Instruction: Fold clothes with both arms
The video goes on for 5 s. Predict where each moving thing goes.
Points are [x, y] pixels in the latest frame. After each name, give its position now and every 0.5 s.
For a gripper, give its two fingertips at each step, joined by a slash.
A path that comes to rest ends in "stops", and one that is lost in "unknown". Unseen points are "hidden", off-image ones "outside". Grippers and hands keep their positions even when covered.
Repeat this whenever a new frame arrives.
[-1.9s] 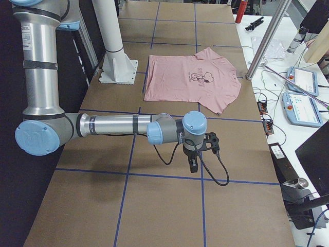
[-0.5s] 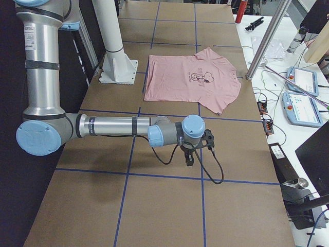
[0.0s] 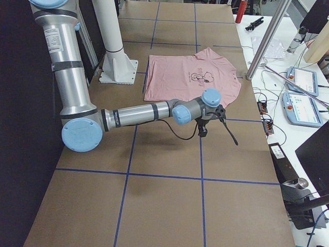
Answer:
robot's right gripper: [197, 120]/[200, 134] [214, 102]/[215, 114] [220, 103]/[220, 112] [221, 108]/[221, 116] [219, 110]/[219, 116] [219, 112]/[219, 117] [219, 115]/[219, 115] [220, 113]/[220, 113] [220, 111]/[220, 115] [220, 111]/[220, 117] [219, 114]/[219, 117]

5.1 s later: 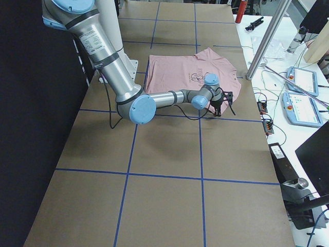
robot's left gripper: outside outside outside outside outside/[186, 1] [197, 17]/[197, 20] [203, 37]/[205, 41] [207, 43]/[208, 47] [208, 46]/[209, 49] stops
robot's right gripper: [219, 114]/[219, 116] [221, 108]/[221, 109] [219, 91]/[219, 92] [215, 88]/[215, 88] [216, 85]/[215, 89] [211, 79]/[210, 89] [208, 83]/[207, 94] [208, 87]/[206, 98] stops

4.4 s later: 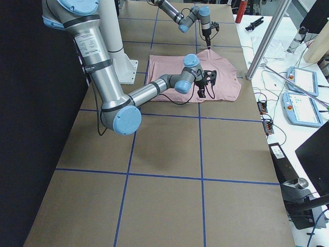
robot's left gripper: [208, 47]/[209, 50] [208, 48]/[209, 50] [208, 48]/[209, 50] [209, 48]/[209, 48] [203, 49]/[203, 49] [206, 59]/[206, 59] [210, 61]/[210, 61] [211, 61]/[211, 61] [208, 57]/[210, 60] [199, 48]/[201, 50] [196, 48]/[198, 50]
robot's right gripper: [207, 85]/[205, 97] [207, 85]/[205, 97] [207, 85]/[205, 97] [207, 85]/[205, 97] [205, 87]/[203, 98] [206, 89]/[204, 101] [206, 89]/[204, 101] [206, 89]/[204, 101] [203, 89]/[201, 100] [185, 85]/[183, 96] [165, 86]/[159, 96]

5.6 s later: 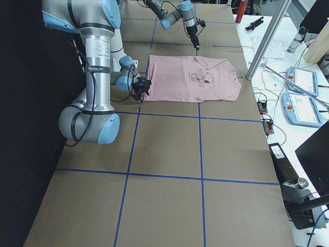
robot's left gripper: [196, 49]/[198, 51] [196, 49]/[198, 51] [195, 49]/[197, 51] [195, 49]/[198, 51] [194, 48]/[196, 51] [171, 50]/[174, 53] [153, 51]/[156, 54] [150, 53]/[152, 57] [150, 54]/[152, 58] [150, 55]/[151, 58] [150, 57]/[150, 57]
robot's right gripper: [148, 95]/[142, 102] [147, 98]/[142, 104] [147, 97]/[142, 102] [146, 99]/[145, 99] [147, 97]/[147, 97] stops

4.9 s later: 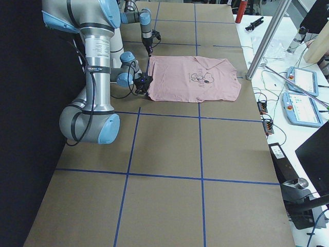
pink T-shirt: [192, 79] [192, 78] [193, 78] [194, 78] [195, 78] [199, 79] [201, 79] [203, 79] stops
robot's left gripper: [150, 57]/[150, 57] [149, 54]/[149, 54] [146, 45]/[146, 45] [150, 42]/[150, 42] [178, 43]/[178, 43] [195, 48]/[195, 48] [206, 50]/[206, 50] [210, 52]/[210, 52] stops
robot's right gripper: [148, 95]/[148, 95] [145, 93]/[145, 93] [139, 89]/[139, 89] [146, 88]/[146, 88] [177, 90]/[177, 91] [205, 94]/[205, 94] [217, 95]/[216, 95] [219, 96]/[219, 96] [221, 96]/[221, 96] [224, 96]/[224, 96] [225, 95]/[224, 96]

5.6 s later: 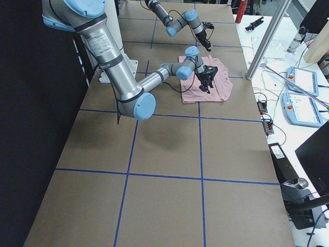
pink T-shirt: [205, 79] [205, 79] [205, 79] [205, 79] [204, 79] [204, 80] [198, 81] [176, 85] [167, 87] stops
robot's left gripper: [209, 51]/[210, 52] [207, 49]/[209, 50] [207, 49]/[209, 49] [207, 49]/[209, 49] [207, 49]/[209, 49] [207, 49]/[209, 49] [207, 48]/[209, 48] [204, 47]/[206, 47] [198, 48]/[200, 48] [182, 53]/[185, 55] [172, 58]/[175, 61]
robot's right gripper: [212, 88]/[209, 93] [191, 92]/[188, 98] [188, 95]/[184, 101] [189, 97]/[184, 103] [188, 98]/[184, 103] [186, 101]/[186, 101] [174, 98]/[174, 98] [142, 87]/[142, 87] [130, 83]/[127, 86] [151, 79]/[143, 88] [160, 81]/[153, 90]

